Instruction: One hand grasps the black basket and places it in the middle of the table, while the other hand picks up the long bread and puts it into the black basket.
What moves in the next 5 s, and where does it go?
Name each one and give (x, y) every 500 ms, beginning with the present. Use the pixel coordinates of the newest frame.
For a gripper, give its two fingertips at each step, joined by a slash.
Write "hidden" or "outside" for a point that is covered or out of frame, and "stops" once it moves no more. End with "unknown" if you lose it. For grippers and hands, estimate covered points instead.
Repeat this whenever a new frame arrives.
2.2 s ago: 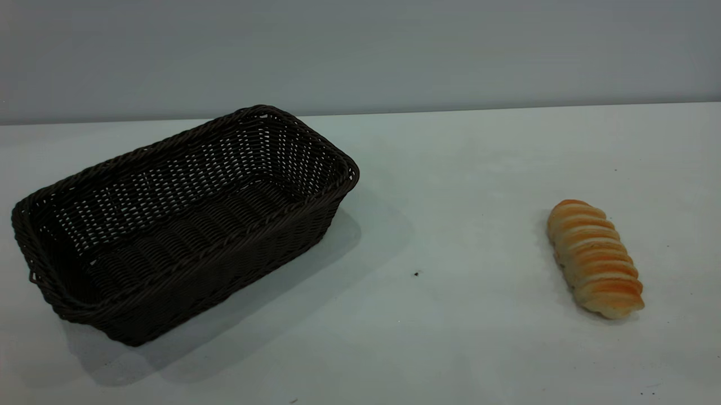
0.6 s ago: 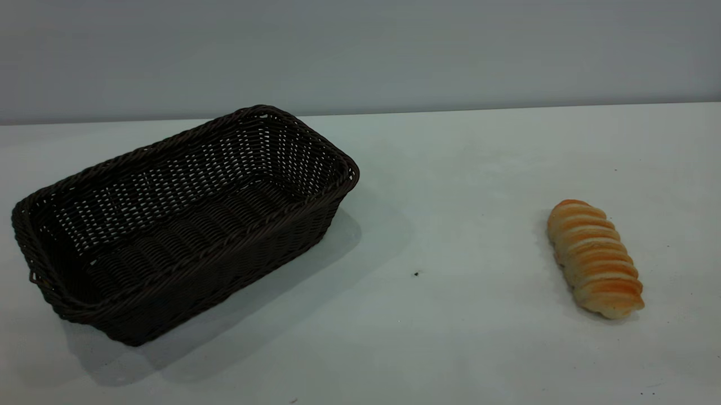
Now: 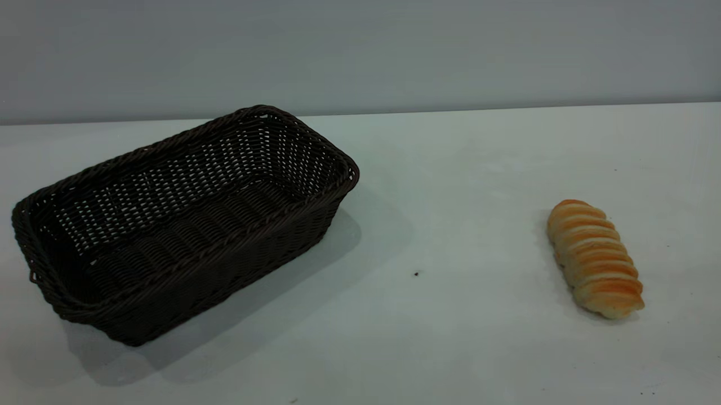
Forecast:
black wicker basket: (186, 224) (186, 224) (186, 224) (186, 224) (186, 223) (202, 214) (233, 223) (267, 242) (289, 251) stops
robot's left gripper: outside outside outside outside/(55, 235) (39, 303)/(97, 276) (85, 291)/(113, 274) (99, 201)/(126, 192) (157, 247)/(181, 241) (169, 254)/(194, 248) (132, 188)/(183, 180) outside

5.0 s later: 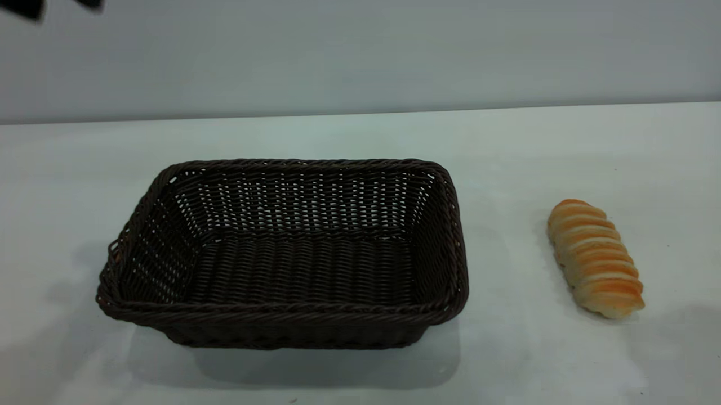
long ridged bread: (595, 259) (595, 259) (599, 259) (451, 119) (403, 164) (359, 218) (314, 271) stops
robot's right gripper: outside (605, 232)/(644, 225) (613, 276)/(624, 274) (480, 123)/(484, 122) (360, 173)/(389, 166) (653, 56)/(703, 38) outside outside outside outside outside

